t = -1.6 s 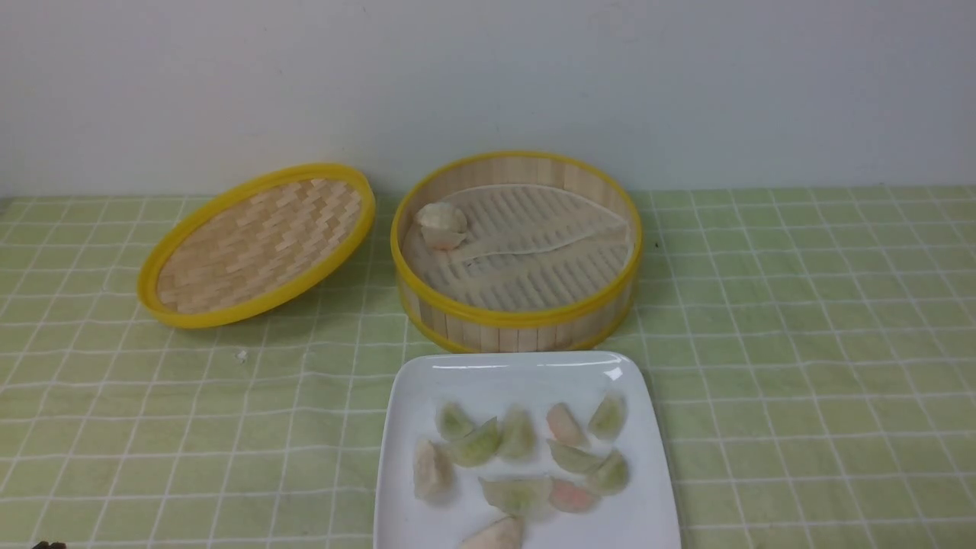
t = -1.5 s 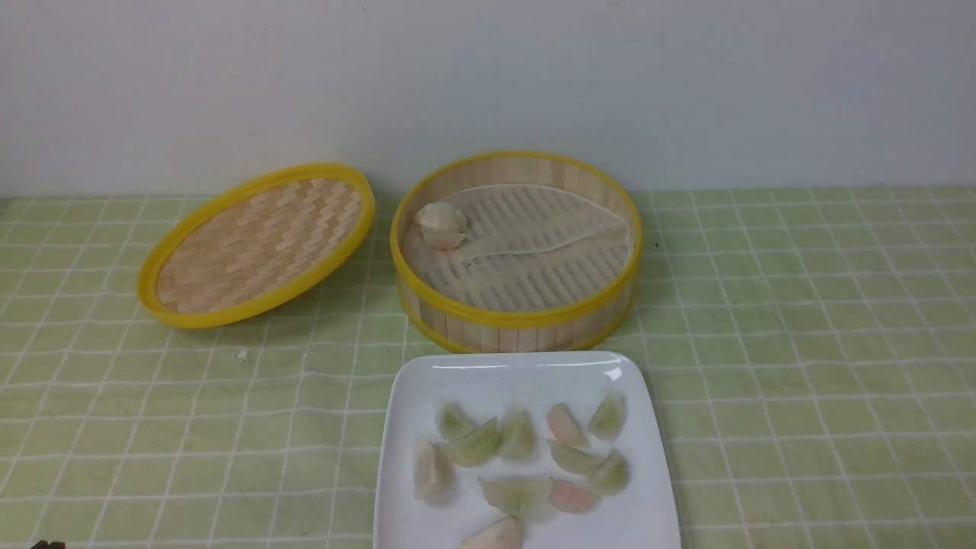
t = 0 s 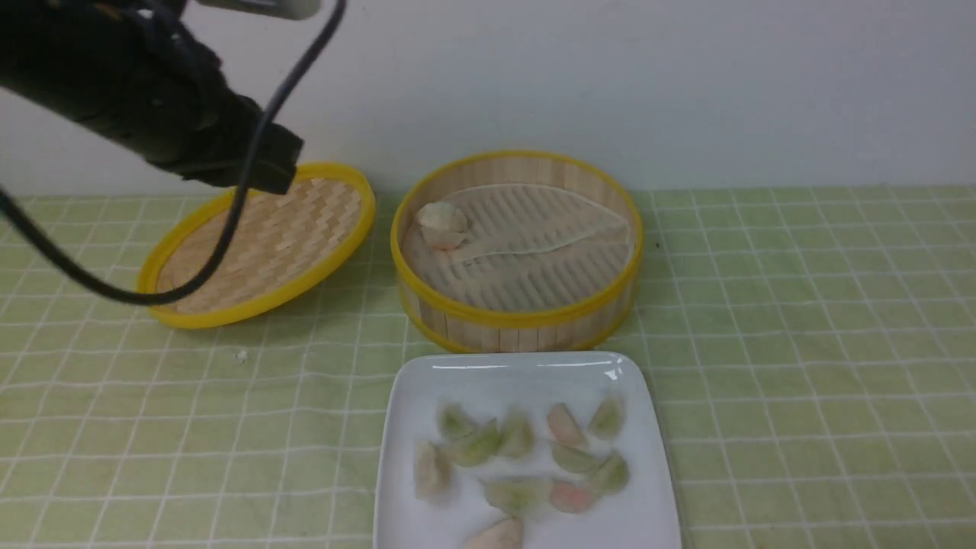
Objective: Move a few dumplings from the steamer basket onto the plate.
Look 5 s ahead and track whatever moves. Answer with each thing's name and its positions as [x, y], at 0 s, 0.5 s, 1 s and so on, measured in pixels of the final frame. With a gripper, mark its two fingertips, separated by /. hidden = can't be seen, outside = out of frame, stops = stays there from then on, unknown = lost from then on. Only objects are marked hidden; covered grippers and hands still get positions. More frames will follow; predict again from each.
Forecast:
pink dumpling: [444, 238] hidden hidden hidden hidden [472, 265] [515, 362] [541, 421] stops
robot's left gripper: [292, 179]/[292, 180] [434, 188]/[434, 188] [443, 204]/[466, 231] [446, 238]/[459, 255] [444, 148]/[454, 160] [500, 260]/[512, 268] [553, 391]/[563, 401] [521, 354]/[548, 382] [454, 161]/[454, 161] [438, 176]/[467, 201] [438, 223]/[456, 240]

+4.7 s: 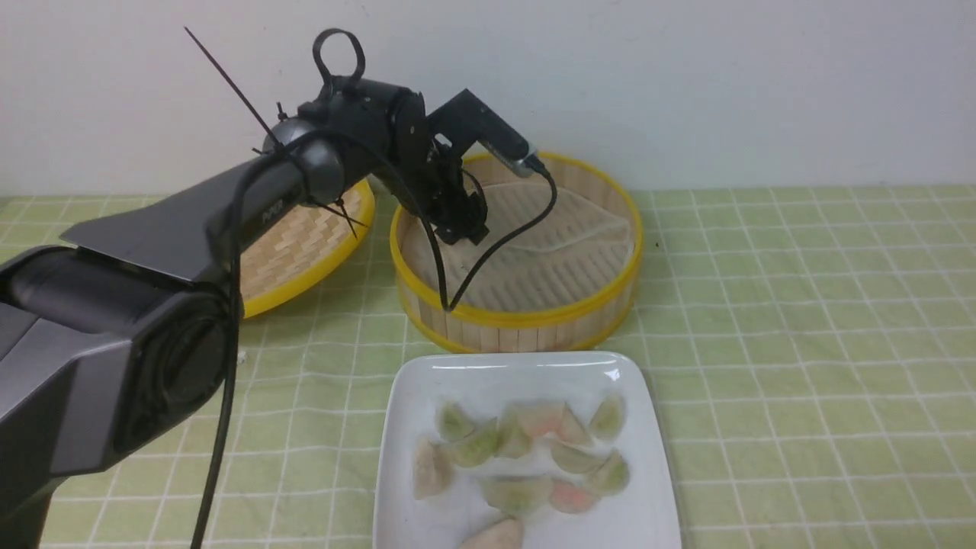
white dumpling: hidden hidden [407, 156] [475, 322] [560, 531] [559, 538] stops
robot's left gripper: [436, 196]/[468, 227] [436, 227]/[448, 238] [406, 153]/[423, 163] [471, 349]/[490, 358] [557, 513]/[574, 528] [566, 496]/[605, 529] [602, 269]/[602, 269] [270, 77]/[270, 77] [155, 180]/[155, 180] [192, 373]/[192, 373] [74, 508]/[74, 508]

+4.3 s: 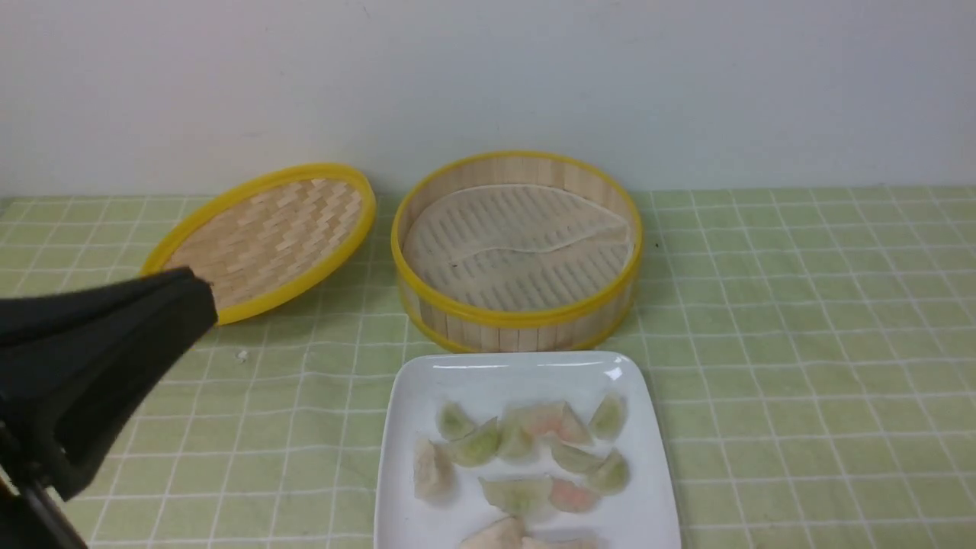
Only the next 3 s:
robot's left gripper: [211, 303]/[211, 303] [95, 482]/[95, 482] outside outside outside stops

